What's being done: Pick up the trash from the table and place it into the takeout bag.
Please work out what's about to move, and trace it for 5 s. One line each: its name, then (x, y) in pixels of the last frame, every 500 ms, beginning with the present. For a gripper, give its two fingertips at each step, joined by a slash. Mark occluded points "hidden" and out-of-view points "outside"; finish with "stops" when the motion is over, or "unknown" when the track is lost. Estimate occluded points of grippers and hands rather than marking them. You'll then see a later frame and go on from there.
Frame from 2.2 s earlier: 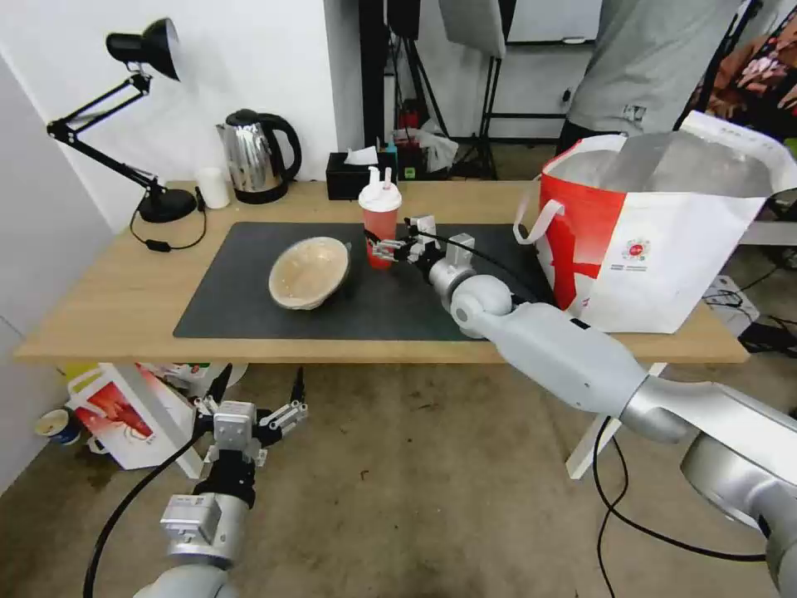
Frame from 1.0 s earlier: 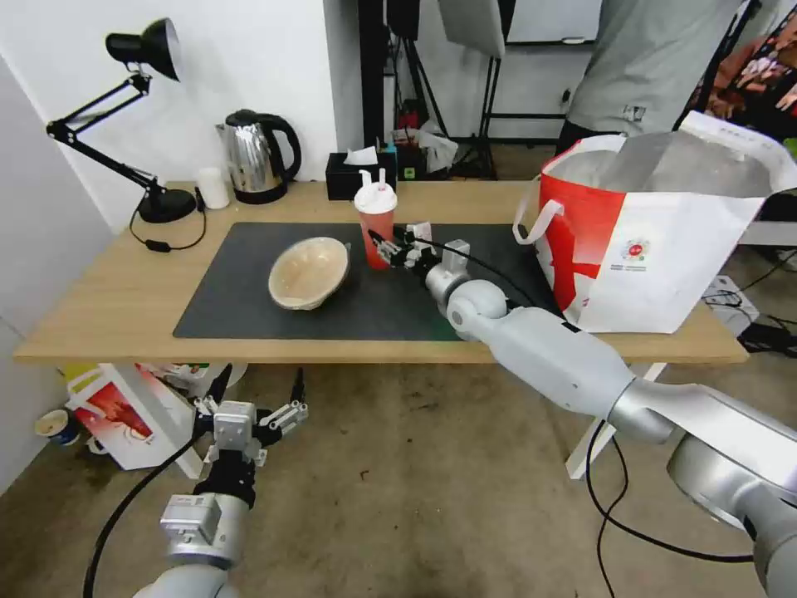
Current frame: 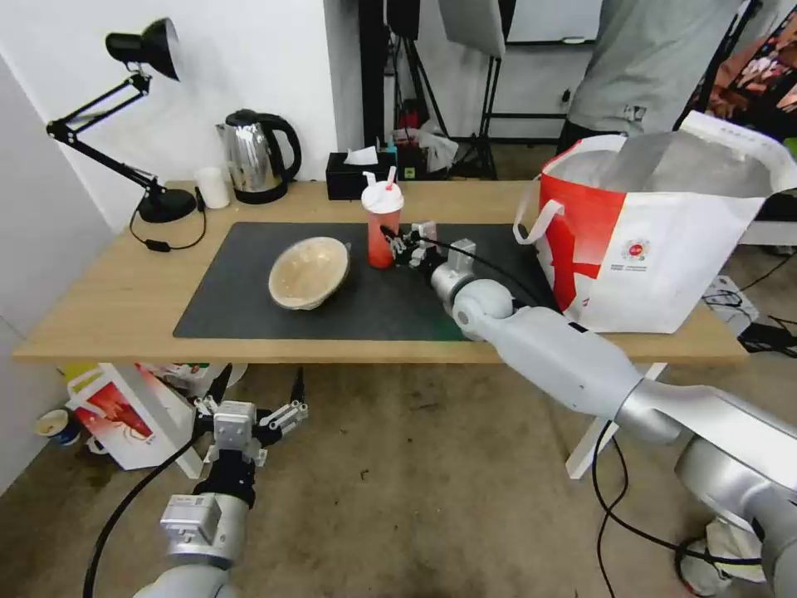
red cup with white lid and straw: (382, 222) (391, 187) (399, 153) (439, 116) (488, 81) (540, 58) (587, 63) (631, 68) (651, 75) (642, 96) (631, 130)
robot's right gripper: (384, 228)/(383, 229) (384, 212)/(383, 213) (398, 174)/(397, 176) (445, 127)/(443, 129) (486, 95)/(484, 96) (538, 73)/(536, 75) (588, 83)/(586, 85) (629, 79)/(628, 81) (645, 93)/(643, 94) (645, 106)/(643, 107) (661, 96)/(627, 114)

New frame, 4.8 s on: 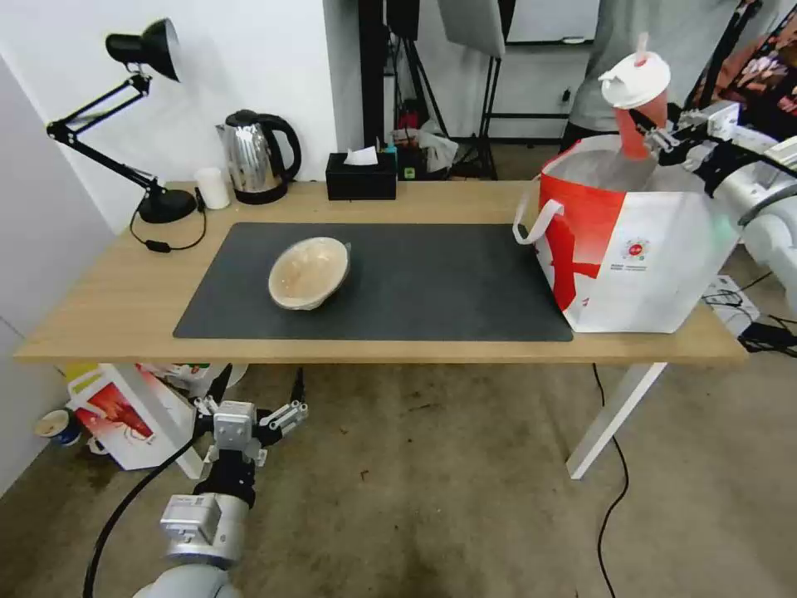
red cup with white lid and straw: (636, 102) (623, 171) hidden hidden hidden hidden hidden hidden hidden hidden hidden
robot's right gripper: (653, 102)/(633, 112) (669, 98)/(617, 124) (668, 103)/(610, 132) (706, 64)/(630, 78) (792, 67)/(693, 70) (755, 146)/(657, 147) (731, 207)/(637, 200) (649, 266)/(565, 265) (602, 315)/(523, 313) (583, 344)/(508, 341) (570, 372)/(499, 371)

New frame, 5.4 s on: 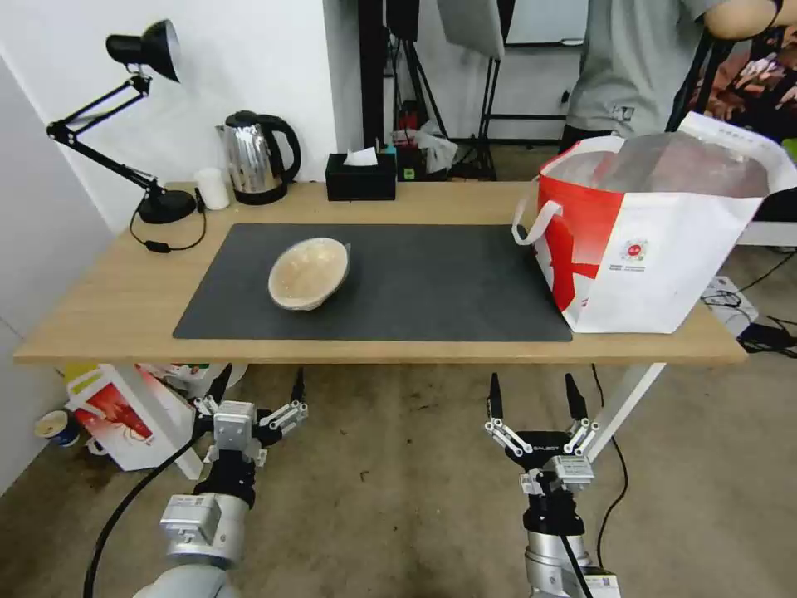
robot's left gripper: (233, 368)/(300, 371) (233, 368)/(300, 371) (233, 368)/(300, 371) (233, 368)/(300, 371) (233, 368)/(300, 371) (211, 355)/(277, 361) (131, 345)/(205, 355) (51, 356)/(141, 364) (42, 281)/(137, 313) (118, 234)/(202, 285) (127, 211)/(200, 272)

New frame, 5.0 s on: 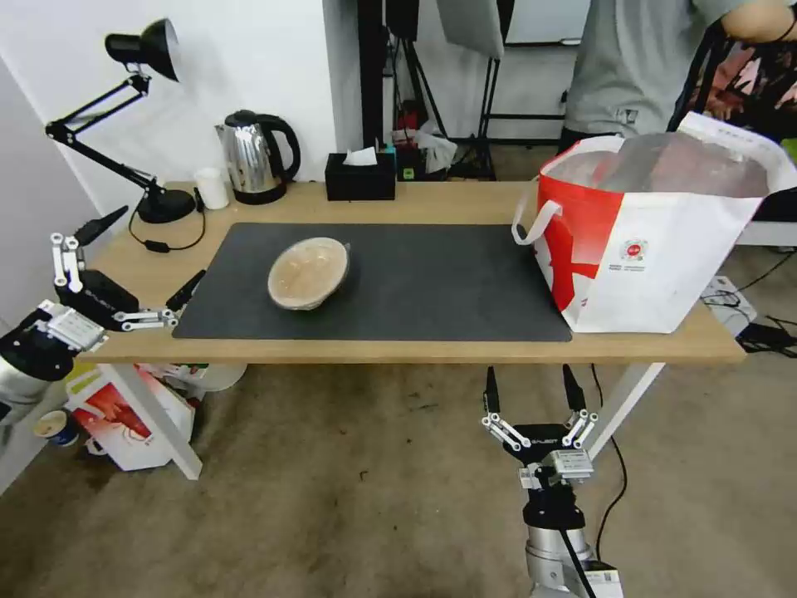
robot's left gripper: (127, 211)/(200, 272) (168, 226)/(220, 291) (210, 230)/(239, 295) (242, 239)/(260, 302) (244, 240)/(258, 302) (245, 240)/(258, 302) (257, 244)/(268, 304) (259, 245)/(268, 305) (263, 246)/(272, 304) (261, 252)/(270, 308) (264, 257)/(273, 312)

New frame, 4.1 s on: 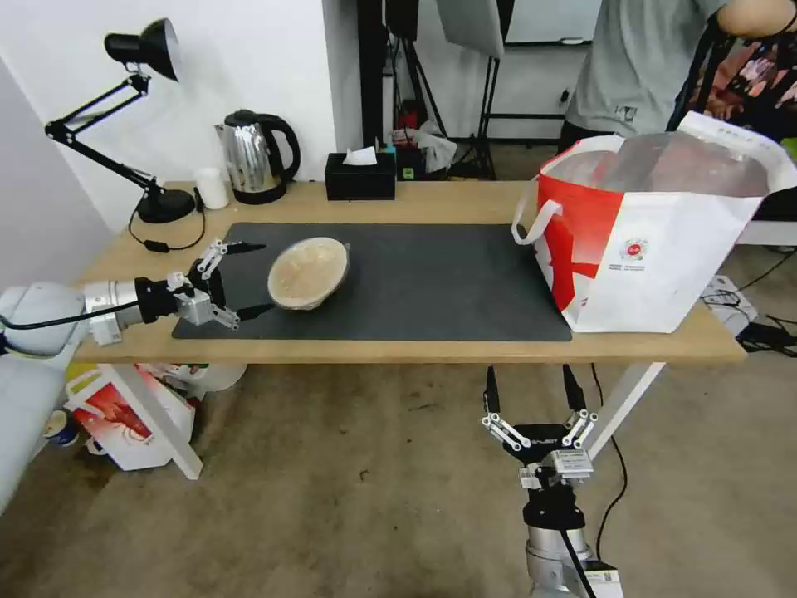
beige takeout bowl: (309, 273) (309, 273) (309, 273) (309, 273) (309, 273) (309, 273) (308, 273) (307, 273) (311, 274) (346, 258) (369, 218)
robot's left gripper: (263, 247)/(271, 304) (261, 252)/(271, 308) (266, 257)/(274, 311) (270, 256)/(276, 310) (274, 254)/(278, 307) (280, 267)/(283, 318) (287, 286)/(288, 316) (285, 299)/(285, 300) (289, 301)/(289, 302) (321, 274)/(321, 274) (335, 226)/(335, 226)

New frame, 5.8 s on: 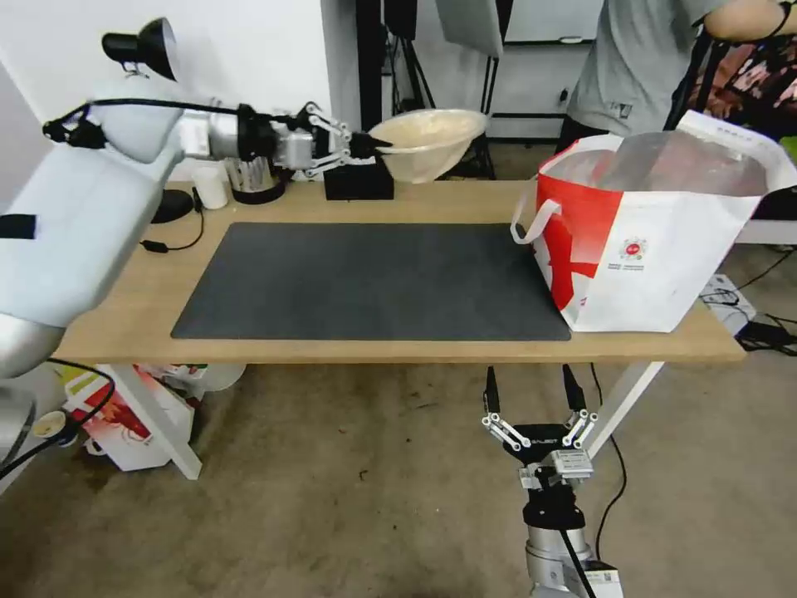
beige takeout bowl: (427, 145) (483, 128) (536, 98) (589, 108) (653, 102) (667, 131) (617, 141) (609, 139) (610, 182) hidden hidden
robot's left gripper: (389, 148)/(389, 148) (443, 129)/(443, 129) (489, 98)/(489, 98) (545, 107)/(545, 107) (609, 100)/(609, 101) (634, 129)/(634, 130) (577, 142)/(577, 142) (575, 135)/(575, 136) (597, 114)/(586, 156) (591, 91)/(573, 168) (509, 45)/(514, 128)

